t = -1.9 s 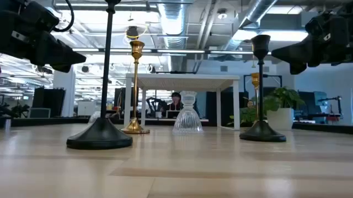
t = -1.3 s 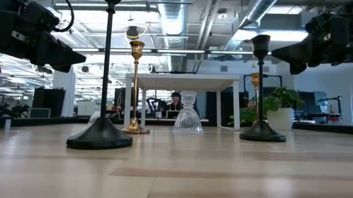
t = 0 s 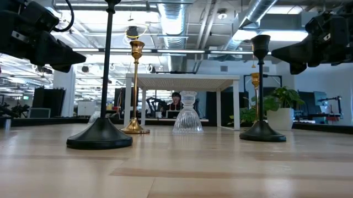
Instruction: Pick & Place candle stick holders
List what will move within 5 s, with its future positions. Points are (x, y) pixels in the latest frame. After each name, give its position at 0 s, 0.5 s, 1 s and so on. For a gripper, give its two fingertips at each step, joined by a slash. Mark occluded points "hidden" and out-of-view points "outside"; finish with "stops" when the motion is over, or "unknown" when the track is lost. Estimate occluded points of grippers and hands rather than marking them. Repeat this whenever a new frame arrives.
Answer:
robot's left gripper: (84, 61)/(84, 60) (85, 58)/(84, 57) (86, 55)/(85, 54) (86, 53)/(86, 53) (86, 52)/(86, 52) (86, 51)/(86, 51) (86, 51)/(86, 51) (87, 50)/(86, 50) (87, 48)/(87, 48) (95, 52)/(95, 52) (101, 55)/(101, 55)

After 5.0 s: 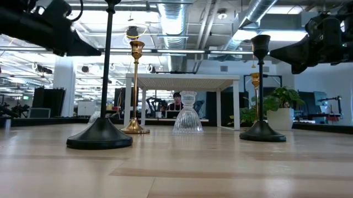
robot's left gripper: (101, 55)/(101, 55) (99, 66)/(99, 66) (110, 55)/(110, 55) (115, 56)/(115, 56) (109, 64)/(109, 64) (106, 66)/(106, 65) (107, 85)/(107, 85) (100, 95)/(100, 95) (92, 99)/(92, 99) (91, 99)/(93, 99) (88, 100)/(95, 98)

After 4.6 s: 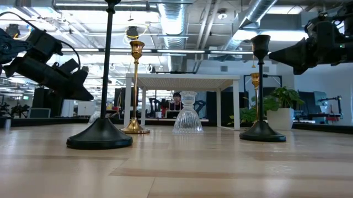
robot's left gripper: (90, 99)/(93, 99) (88, 99)/(96, 97) (91, 98)/(99, 96) (93, 100)/(102, 100) (95, 102)/(104, 102) (95, 102)/(104, 102) (95, 102)/(104, 101) (96, 102)/(105, 101) (93, 100)/(101, 99) (96, 87)/(103, 84) (101, 86)/(107, 82)

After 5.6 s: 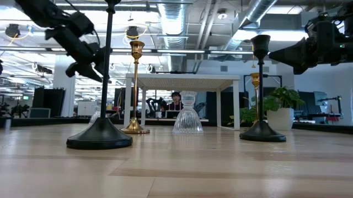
robot's left gripper: (102, 81)/(109, 79) (96, 99)/(103, 97) (97, 98)/(102, 97) (98, 98)/(102, 97) (97, 96)/(101, 95) (95, 98)/(99, 98) (94, 107)/(98, 107) (94, 107)/(98, 107) (95, 107)/(99, 107) (96, 106)/(100, 106) (102, 105)/(105, 104)

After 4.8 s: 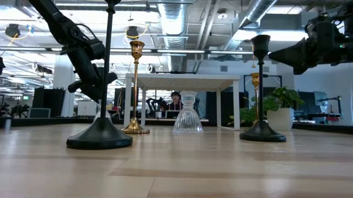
clear ribbed glass candle holder: (103, 113) (104, 113) (107, 93) (109, 72) (112, 52) (134, 46) (157, 40) (156, 49) (156, 58) (156, 67) (158, 68)
robot's left gripper: (101, 105)/(105, 105) (103, 105)/(104, 105) (94, 93)/(94, 93) (93, 80)/(94, 80) (110, 40)/(110, 39) (144, 27)/(144, 27) (152, 27)/(153, 27) (148, 42)/(149, 41) (155, 53)/(155, 52) (153, 56)/(153, 56) (154, 58)/(155, 58)
robot's right gripper: (269, 57)/(269, 57) (269, 56)/(269, 56) (269, 57)/(269, 57) (269, 57)/(269, 57) (269, 56)/(269, 56) (256, 49)/(256, 49) (240, 52)/(240, 52) (233, 56)/(233, 56) (240, 41)/(240, 41) (248, 36)/(248, 36) (247, 37)/(247, 37)

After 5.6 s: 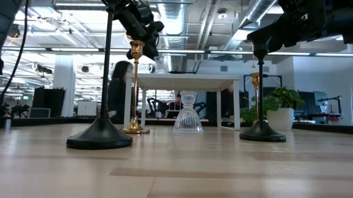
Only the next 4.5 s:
robot's left gripper: (157, 61)/(158, 60) (157, 62)/(160, 59) (155, 45)/(159, 41) (153, 34)/(153, 34) (146, 57)/(146, 57) (154, 68)/(154, 68) (155, 66)/(155, 66) (157, 76)/(157, 76) (165, 76)/(165, 76) (164, 78)/(164, 78)

